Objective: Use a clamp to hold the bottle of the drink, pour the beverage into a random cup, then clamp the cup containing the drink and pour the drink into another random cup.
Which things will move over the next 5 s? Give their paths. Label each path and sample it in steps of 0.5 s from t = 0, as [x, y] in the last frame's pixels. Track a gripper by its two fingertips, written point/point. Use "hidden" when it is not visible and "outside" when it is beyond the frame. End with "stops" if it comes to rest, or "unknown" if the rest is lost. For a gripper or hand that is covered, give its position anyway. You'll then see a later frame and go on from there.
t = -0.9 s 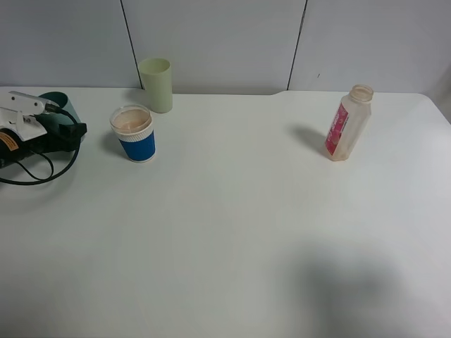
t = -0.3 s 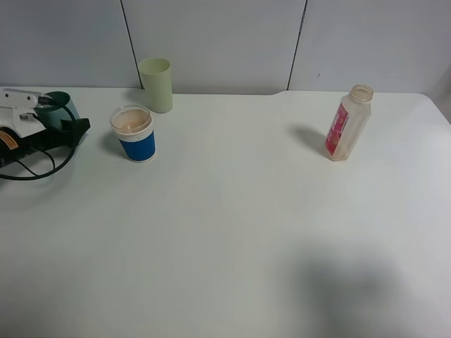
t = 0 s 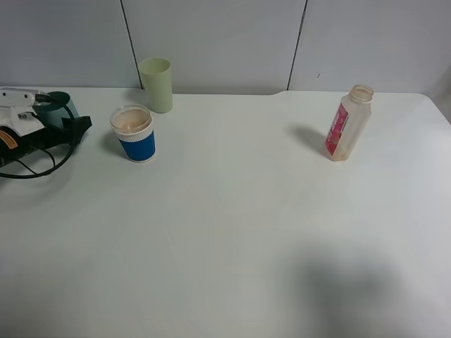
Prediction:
black robot gripper: [90, 122]/[73, 108] [83, 104]/[66, 96] [68, 69]/[58, 65] [37, 42]/[29, 34] [17, 40]/[10, 29] [20, 44]/[13, 30] outside outside outside outside outside

